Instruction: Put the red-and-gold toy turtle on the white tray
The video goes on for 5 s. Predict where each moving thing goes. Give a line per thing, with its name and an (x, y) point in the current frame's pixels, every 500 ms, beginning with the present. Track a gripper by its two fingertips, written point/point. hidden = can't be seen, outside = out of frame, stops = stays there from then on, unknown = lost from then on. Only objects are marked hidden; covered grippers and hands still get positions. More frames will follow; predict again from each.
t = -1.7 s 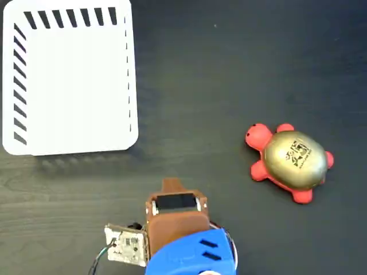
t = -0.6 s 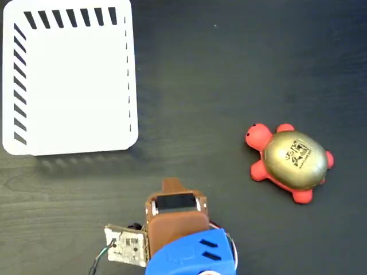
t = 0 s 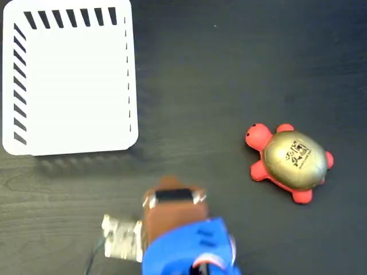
red-and-gold toy turtle: (290, 161) (290, 161) (290, 161) (290, 161) (290, 161) (290, 161) (290, 161) (290, 161) (291, 159) (294, 153) (298, 146)
robot gripper: (169, 178)/(171, 188) (223, 169)/(219, 188) (278, 161)/(268, 189) (311, 147)/(294, 188) (312, 135)/(291, 186) (309, 129)/(288, 183) (308, 126)/(286, 181) (306, 129)/(286, 180) (305, 134)/(287, 179) (308, 127)/(290, 173) (312, 120)/(293, 168)

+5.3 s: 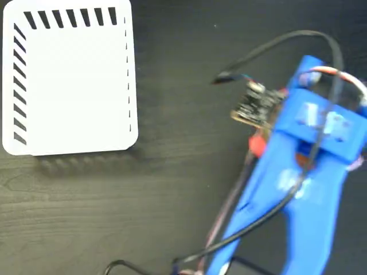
red-and-gold toy turtle: (291, 132) (199, 81) (101, 63) (71, 57) (72, 60) (80, 57) (82, 66) stops
robot gripper: (304, 105)/(287, 155) (203, 51)/(202, 106) (96, 34)/(111, 88) (65, 30)/(83, 81) (66, 33)/(83, 83) (75, 31)/(90, 82) (66, 25)/(85, 85) (66, 17)/(84, 73) (69, 10)/(84, 59) (108, 35)/(116, 64) (155, 138)/(157, 151)

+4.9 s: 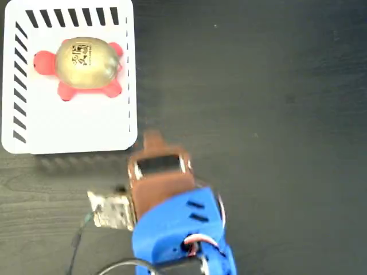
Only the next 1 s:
robot gripper: (152, 132)/(155, 146) (172, 176)/(173, 186) (174, 179)/(175, 189)

